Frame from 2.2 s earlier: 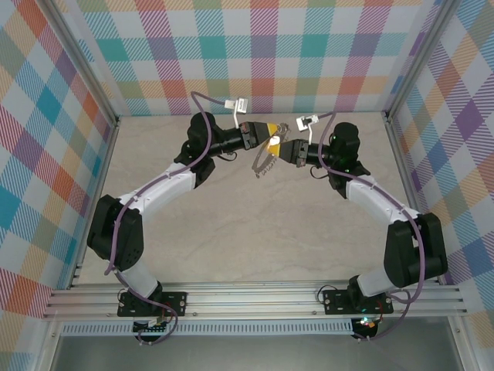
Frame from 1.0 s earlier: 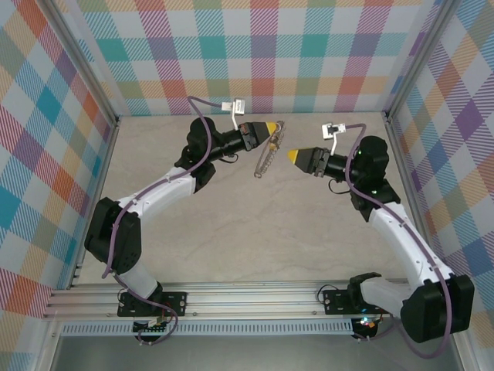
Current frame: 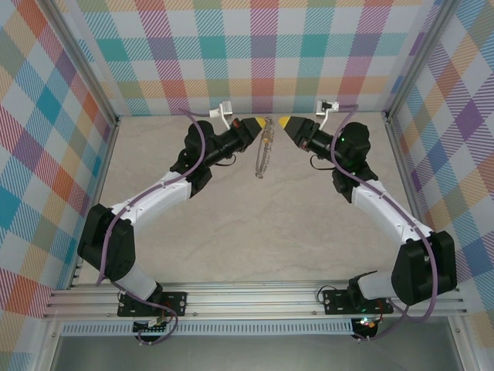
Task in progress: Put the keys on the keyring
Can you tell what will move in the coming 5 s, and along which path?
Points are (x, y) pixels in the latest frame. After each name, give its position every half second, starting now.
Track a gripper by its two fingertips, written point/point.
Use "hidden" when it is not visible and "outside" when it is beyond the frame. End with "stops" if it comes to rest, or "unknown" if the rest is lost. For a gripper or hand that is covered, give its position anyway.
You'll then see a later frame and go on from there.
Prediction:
robot's left gripper: (265, 122)/(265, 122) (265, 123)/(265, 123) (265, 122)/(265, 122) (265, 122)/(265, 122) (264, 126)/(264, 126) (266, 127)/(266, 127) (266, 127)/(266, 127) (266, 127)/(266, 127) (265, 127)/(265, 127) (265, 126)/(265, 126) (253, 120)/(261, 118)
robot's right gripper: (280, 120)/(281, 122) (271, 122)/(272, 124) (270, 122)/(271, 124) (266, 120)/(267, 122) (271, 120)/(273, 121) (273, 121)/(274, 123) (269, 124)/(270, 126) (268, 128)/(269, 129) (269, 129)/(269, 129) (268, 128)/(268, 128) (276, 130)/(276, 130)

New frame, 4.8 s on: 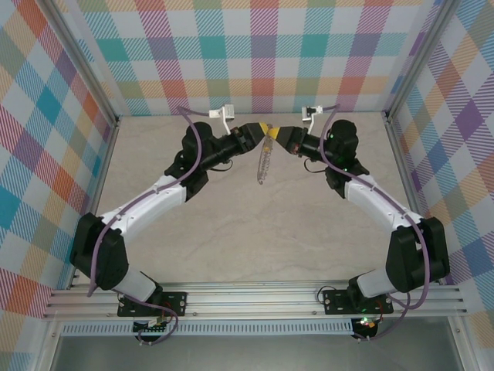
robot's left gripper: (260, 129)/(266, 127) (256, 114)/(261, 113) (262, 126)/(267, 125) (264, 128)/(268, 128) (265, 131)/(269, 131) (269, 133)/(269, 133) (269, 133)/(270, 133) (271, 134)/(271, 134) (271, 131)/(271, 131) (269, 132)/(269, 132) (267, 133)/(267, 133)
robot's right gripper: (271, 132)/(271, 132) (272, 133)/(272, 133) (271, 137)/(271, 137) (271, 136)/(271, 136) (271, 136)/(271, 136) (271, 136)/(271, 136) (271, 136)/(271, 136) (275, 140)/(276, 141) (276, 142)/(276, 142) (273, 142)/(273, 142) (271, 143)/(271, 143)

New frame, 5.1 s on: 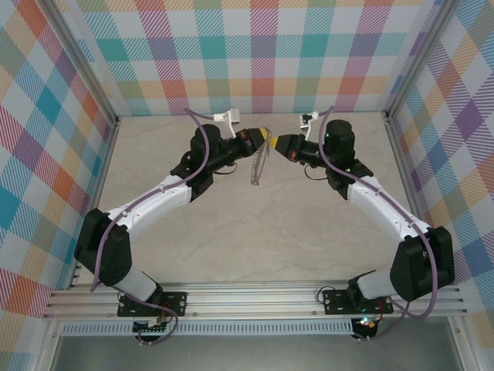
large metal keyring: (261, 155) (252, 149) (260, 155) (267, 159) stops
key with yellow tag: (266, 148) (262, 145) (268, 149) (274, 152) (280, 151) stops
robot's left gripper: (266, 133)/(267, 133) (266, 129)/(267, 129) (272, 132)/(272, 132) (278, 139)/(278, 139) (279, 137)/(279, 137) (280, 136)/(280, 136) (280, 136)/(280, 136) (279, 134)/(279, 134) stops
robot's right gripper: (270, 143)/(270, 143) (263, 141)/(263, 141) (271, 141)/(277, 144) (293, 133)/(297, 136) (289, 140)/(291, 142) (288, 140)/(289, 142) (284, 141)/(285, 143) (282, 138)/(283, 140) (282, 137)/(283, 138) stops

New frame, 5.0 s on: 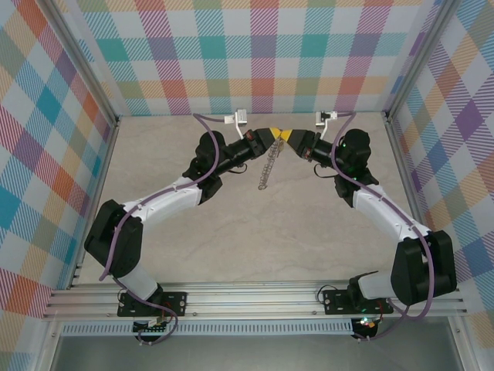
large metal keyring: (271, 160) (272, 161) (275, 164) (274, 167) (273, 169) (275, 170) (274, 171) (272, 173) (274, 173) (279, 166) (279, 161)
key with yellow tag: (278, 148) (277, 149) (281, 152) (280, 156) (278, 158) (278, 159) (277, 159) (277, 159) (278, 157) (275, 157) (279, 152)
robot's left gripper: (279, 132)/(279, 132) (279, 132)/(279, 132) (265, 134)/(271, 131) (261, 125)/(266, 125) (269, 139)/(271, 139) (274, 142)/(277, 142) (275, 144)/(277, 144) (275, 147)/(276, 147) (276, 145)/(276, 145) (275, 141)/(275, 141) (276, 139)/(276, 139)
robot's right gripper: (281, 134)/(282, 135) (282, 135)/(282, 135) (281, 143)/(281, 143) (279, 142)/(279, 142) (277, 146)/(277, 146) (277, 146)/(277, 146) (277, 146)/(277, 146) (277, 146)/(277, 146) (277, 142)/(278, 143) (290, 149)/(293, 149) (284, 157)/(288, 157)

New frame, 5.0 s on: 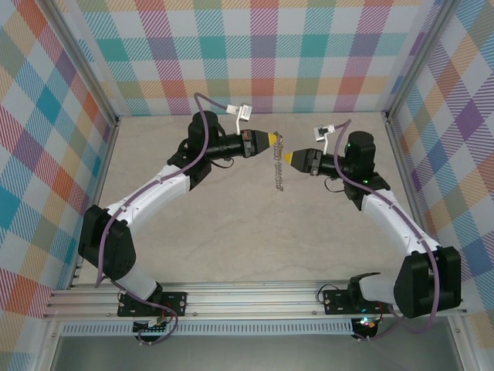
large metal keyring: (279, 161) (279, 163) (277, 165) (268, 163) (267, 164) (259, 159) (258, 158) (271, 166) (278, 161) (284, 164) (282, 166)
key with yellow tag: (279, 152) (279, 154) (279, 156) (273, 159) (270, 162) (265, 159) (262, 158) (279, 154) (290, 152) (287, 154) (283, 153)
robot's right gripper: (285, 157)/(289, 157) (277, 153)/(280, 153) (277, 155)/(277, 155) (270, 158)/(270, 158) (268, 159)/(268, 159) (264, 155)/(264, 155) (260, 152)/(260, 152) (271, 159)/(273, 160) (294, 158)/(296, 158) (295, 150)/(298, 150) (291, 144)/(292, 144)

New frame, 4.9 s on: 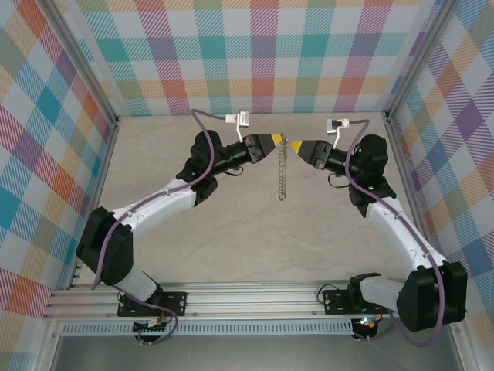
robot's left gripper: (281, 137)/(281, 137) (281, 138)/(281, 138) (281, 138)/(281, 138) (281, 138)/(281, 138) (281, 138)/(281, 138) (281, 138)/(281, 138) (281, 138)/(281, 138) (281, 137)/(281, 137) (275, 136)/(280, 137) (273, 128)/(275, 130) (277, 139)/(279, 141)
robot's right gripper: (292, 144)/(293, 145) (285, 142)/(286, 142) (296, 136)/(298, 136) (288, 138)/(290, 139) (283, 141)/(284, 141) (294, 135)/(296, 136) (289, 136)/(291, 136) (283, 138)/(283, 138) (287, 141)/(287, 141) (283, 143)/(283, 143) (282, 143)/(282, 143)

